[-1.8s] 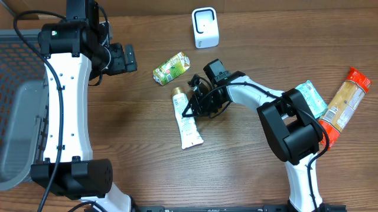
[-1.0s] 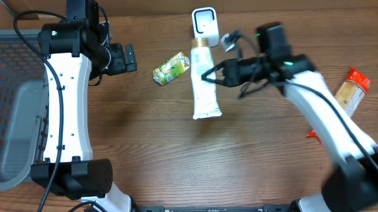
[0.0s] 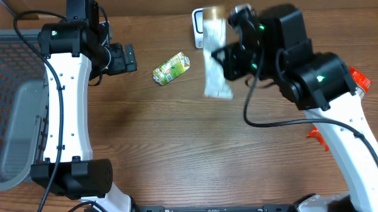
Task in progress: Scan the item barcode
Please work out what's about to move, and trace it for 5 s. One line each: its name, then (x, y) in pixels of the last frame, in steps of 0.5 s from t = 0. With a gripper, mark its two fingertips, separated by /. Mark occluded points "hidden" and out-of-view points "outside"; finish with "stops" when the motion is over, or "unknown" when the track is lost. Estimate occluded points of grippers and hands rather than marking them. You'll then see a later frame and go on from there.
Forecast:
white tube with gold cap: (216, 55) (221, 24) (222, 15) (218, 20) (214, 19) (262, 44) (301, 82) (304, 111) (303, 113) stops
right gripper: (211, 54)/(216, 57) (217, 23)/(220, 23) (219, 15)/(222, 13) (216, 20)/(219, 18) (211, 19)/(214, 17) (262, 42)/(266, 43) (305, 73)/(309, 77) (289, 83)/(294, 91) (238, 63)/(244, 71) (186, 43)/(194, 51) (172, 54)/(182, 63)

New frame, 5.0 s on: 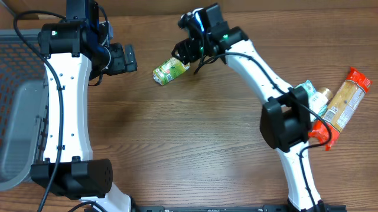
green snack packet: (171, 68) (171, 70) (177, 81) (190, 96) (190, 94) (190, 100) (201, 109) (207, 115) (206, 115) (205, 111) (203, 100)
right gripper: (172, 54)/(182, 63) (150, 67)/(164, 78) (161, 79)/(175, 88) (178, 81)/(190, 87) (203, 61)/(213, 67) (182, 87)/(197, 90) (199, 102)/(213, 101) (209, 105)/(224, 106) (210, 102)/(225, 112) (211, 108)/(221, 117) (210, 105)/(216, 105)

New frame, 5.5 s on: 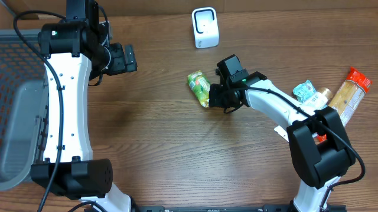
green snack packet: (201, 89) (200, 92) (200, 94) (199, 94) (197, 98) (206, 79) (215, 56) (208, 60) (220, 65) hidden (209, 16)
right gripper: (209, 102)/(210, 93) (202, 104)/(207, 102) (196, 104)/(204, 108) (197, 101)/(203, 105) (196, 104)/(201, 106) (206, 87)/(210, 89) (217, 66)/(221, 69) (209, 69)/(213, 72) (218, 72)/(222, 74) (215, 31)/(219, 30) (213, 24)/(217, 23)

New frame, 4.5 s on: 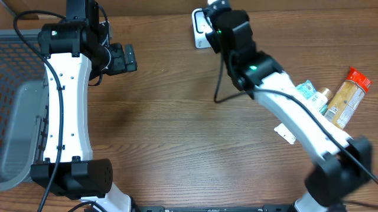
green snack packet: hidden (209, 16) (206, 24) (213, 26) (214, 26) (204, 28) (267, 46) (312, 91) (299, 111) (262, 104) (262, 104)
right gripper: (215, 31)/(219, 30) (213, 24)/(217, 23) (213, 30)/(217, 29) (218, 31)/(222, 30) (220, 31)/(224, 30) (211, 32)/(216, 31) (267, 58)/(271, 60) (303, 94)/(309, 99) (308, 95)/(319, 103) (315, 69)/(343, 71) (311, 81)/(346, 81)

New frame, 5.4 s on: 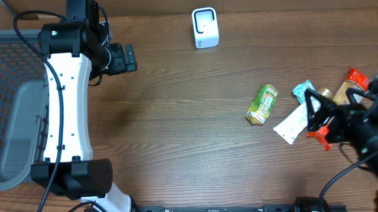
left gripper: (84, 47)/(129, 45) (84, 47)/(129, 45) (84, 47)/(129, 45) (84, 47)/(129, 45) (86, 49)/(131, 47) (86, 69)/(132, 68) (89, 100)/(134, 99) (102, 110)/(143, 111) (107, 117)/(146, 119) (110, 121)/(148, 124) (110, 121)/(148, 124)
right gripper: (307, 90)/(350, 90) (285, 109)/(321, 103) (273, 119)/(307, 111) (266, 125)/(297, 116) stops

